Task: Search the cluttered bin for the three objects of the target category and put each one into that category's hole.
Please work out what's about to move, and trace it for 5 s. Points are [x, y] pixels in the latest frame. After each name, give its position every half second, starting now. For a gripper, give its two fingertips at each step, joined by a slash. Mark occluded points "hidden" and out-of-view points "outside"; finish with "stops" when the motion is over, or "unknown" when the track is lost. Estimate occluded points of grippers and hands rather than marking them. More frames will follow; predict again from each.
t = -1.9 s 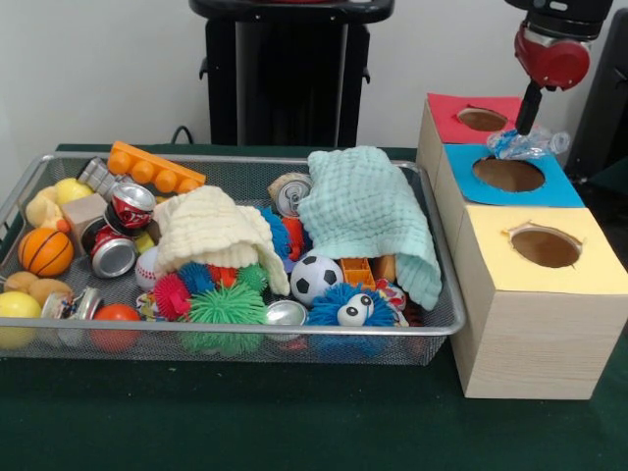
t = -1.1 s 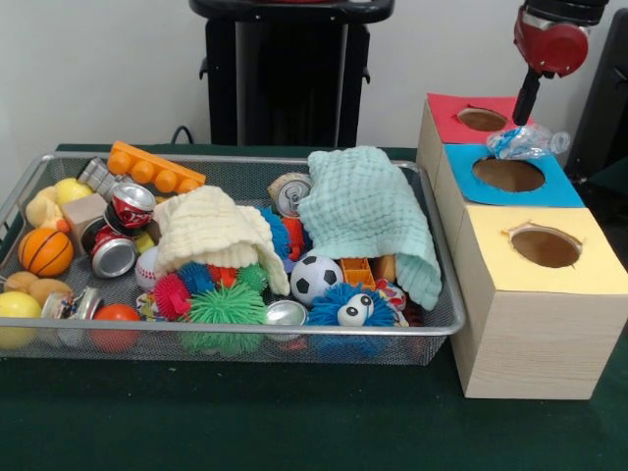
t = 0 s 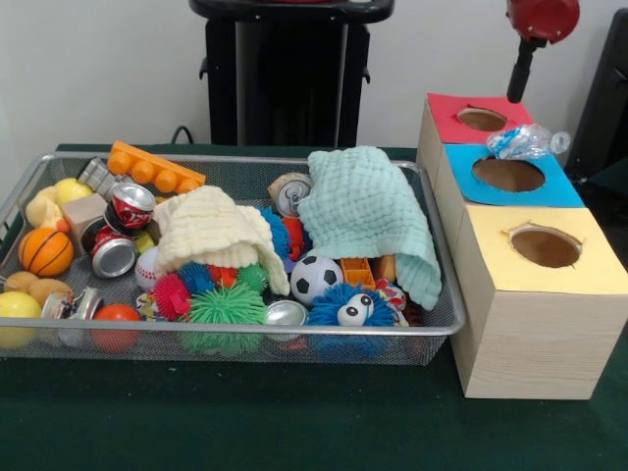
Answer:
gripper: [516, 97]/[516, 97] [469, 55]/[469, 57] [469, 49]/[465, 65] [488, 58]/[483, 76] [499, 61]/[495, 81] [513, 61]/[510, 81] [519, 61]/[517, 82] [504, 61]/[502, 86] [499, 74]/[497, 100] [512, 76]/[511, 102] [517, 94]/[516, 120]

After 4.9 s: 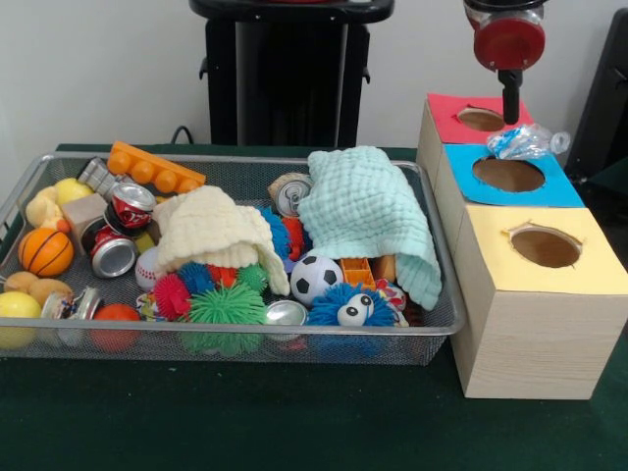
gripper: [516, 91]/[516, 117] [517, 110]/[517, 137] [520, 122]/[520, 148] [531, 141]/[531, 165] [533, 152]/[532, 178] [533, 155]/[533, 181] [531, 152]/[530, 179] [540, 147]/[541, 174] [547, 148]/[549, 174] [533, 149]/[535, 176] [515, 149]/[517, 176]

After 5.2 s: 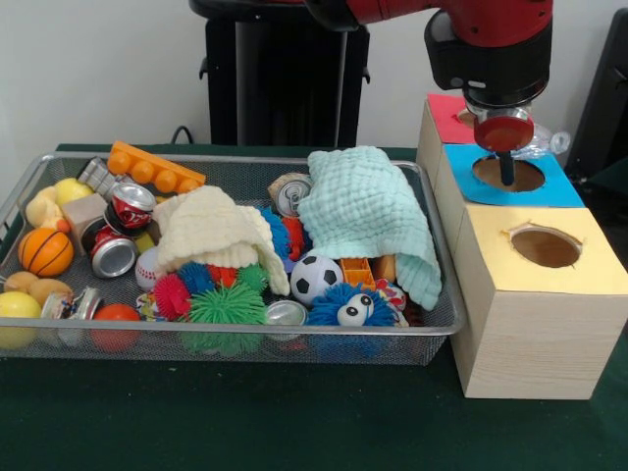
gripper: [511, 150]/[512, 177] [510, 150]/[511, 178] [508, 151]/[509, 178] [505, 150]/[506, 178] [501, 143]/[502, 170] [501, 143]/[502, 170] [501, 157]/[501, 157] [500, 157]/[500, 157] [499, 158]/[499, 158] [496, 178]/[496, 178] [485, 182]/[485, 182]

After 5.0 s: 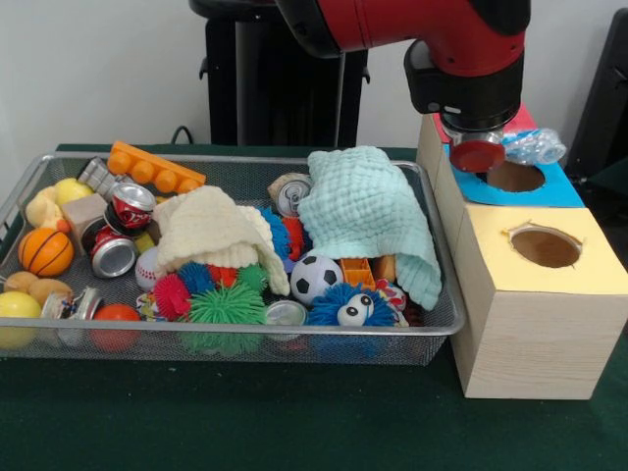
gripper: [486, 182]/[486, 182] [484, 173]/[484, 173] [493, 143]/[493, 143] [518, 114]/[518, 138] [522, 109]/[522, 134] [530, 120]/[530, 145] [535, 139]/[535, 163] [540, 137]/[540, 162] [547, 134]/[548, 159] [549, 134]/[550, 160] [555, 136]/[557, 161]

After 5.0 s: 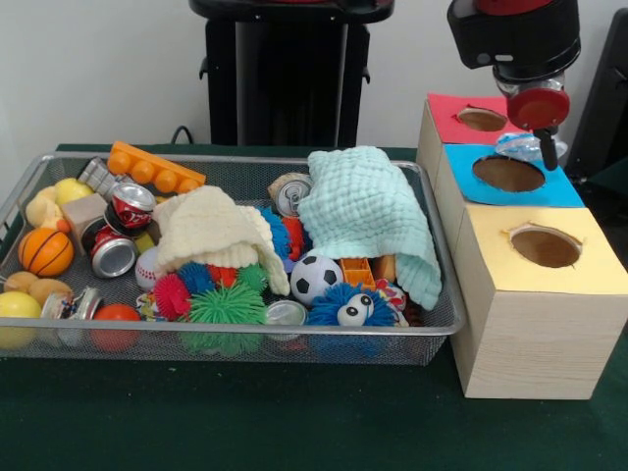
crushed clear plastic bottle: [530, 147] [530, 147] [532, 146] [533, 144] [534, 143] [533, 143] [526, 147] [514, 157] stops
gripper: [555, 136]/[556, 161] [555, 137]/[557, 163] [556, 141]/[558, 166] [552, 143]/[553, 166] [551, 152]/[551, 152] [550, 153]/[550, 153] [536, 158]/[536, 158] [492, 169]/[492, 169] [481, 171]/[481, 171] [482, 170]/[482, 170] [487, 144]/[487, 144]

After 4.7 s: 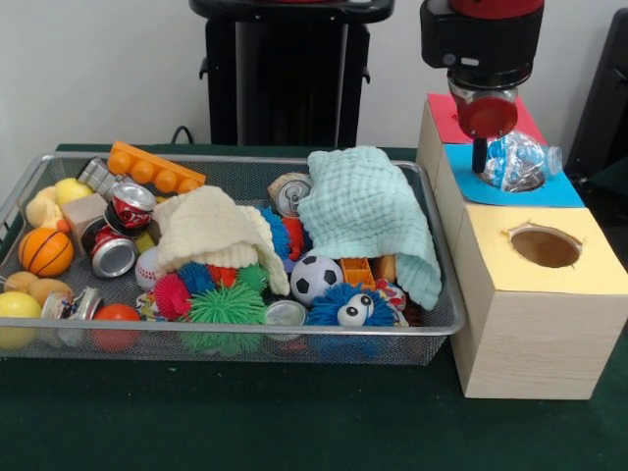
crushed clear plastic bottle: [516, 161] [516, 161] [516, 161] [516, 161] [516, 161] [516, 161] [516, 161] [516, 161] [520, 159] [529, 152] [531, 152]
gripper: [482, 167]/[482, 167] [492, 135]/[492, 135] [502, 128]/[502, 128] [494, 144]/[494, 144] [486, 148]/[486, 148] [503, 127]/[503, 127] [526, 130]/[526, 130] [530, 138]/[530, 138] [531, 140]/[531, 140] [536, 139]/[536, 139] [539, 139]/[539, 139]

